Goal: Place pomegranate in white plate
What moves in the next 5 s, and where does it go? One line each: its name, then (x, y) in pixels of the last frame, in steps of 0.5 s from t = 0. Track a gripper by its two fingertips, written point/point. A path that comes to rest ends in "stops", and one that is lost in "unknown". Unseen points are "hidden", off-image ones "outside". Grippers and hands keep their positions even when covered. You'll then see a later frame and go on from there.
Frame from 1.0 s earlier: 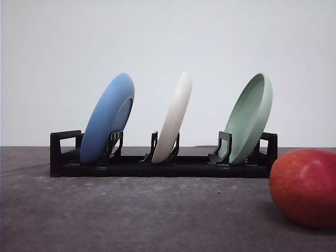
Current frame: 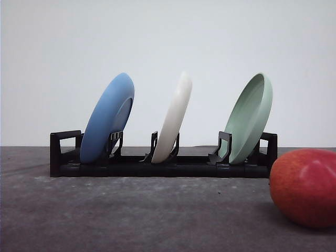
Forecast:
white plate: (173, 118) (173, 118) (173, 118) (173, 118) (173, 118) (173, 118) (173, 118) (172, 118) (170, 115) (161, 84) (146, 38)
robot's left gripper: outside outside outside outside (80, 38)/(92, 26) (158, 78)/(176, 76) (177, 108)/(196, 109) (187, 113)/(191, 113) (189, 111)/(189, 111) (180, 70)/(180, 70) outside

